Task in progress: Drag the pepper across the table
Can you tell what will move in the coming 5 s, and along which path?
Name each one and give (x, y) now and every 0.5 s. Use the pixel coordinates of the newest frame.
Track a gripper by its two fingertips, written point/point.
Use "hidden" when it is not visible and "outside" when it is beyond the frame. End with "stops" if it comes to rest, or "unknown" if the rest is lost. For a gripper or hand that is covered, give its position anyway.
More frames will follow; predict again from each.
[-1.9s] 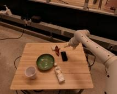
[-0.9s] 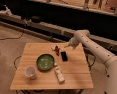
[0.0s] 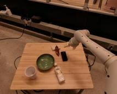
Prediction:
dark red pepper: (57, 51) (57, 51) (57, 51) (57, 51) (57, 51) (58, 51) (58, 51) (57, 52) (57, 56) (59, 58) (59, 59)
robot's right gripper: (73, 50)/(65, 48) (70, 49)/(62, 48) (67, 47)/(59, 48) (63, 47)/(56, 48) (62, 48)/(54, 50) (60, 50)/(56, 51) (60, 50)/(56, 51) (59, 50)/(55, 52) (59, 54)/(54, 55) (62, 56)/(57, 57) (62, 56)/(57, 57)

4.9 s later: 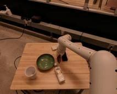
dark red pepper: (59, 59) (59, 61) (58, 64) (59, 66) (60, 68) (61, 69) (61, 70) (62, 70) (65, 72) (65, 74) (68, 80)
white drink bottle: (59, 74) (59, 75) (59, 77) (59, 78) (59, 78) (59, 78) stops
robot's right gripper: (62, 56)/(57, 57) (62, 56)/(57, 57) (61, 61)/(56, 62) (63, 66)/(57, 67) (67, 71)/(62, 71) (71, 74)/(62, 72) (71, 70)/(59, 68) (69, 70)/(61, 69) (66, 69)/(64, 68) (66, 72)/(65, 72) (69, 78)/(68, 77)

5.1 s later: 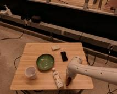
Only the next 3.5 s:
dark red pepper: (69, 81) (77, 84) (84, 86) (85, 82) (86, 77) (86, 74) (86, 71) (87, 68)
robot's right gripper: (70, 78)/(69, 78) (78, 82)/(77, 81) (86, 84)/(85, 84) (88, 79)/(87, 79) (88, 76)/(87, 75) (88, 73)/(87, 72) (88, 70)/(87, 70) (88, 67)/(87, 66)

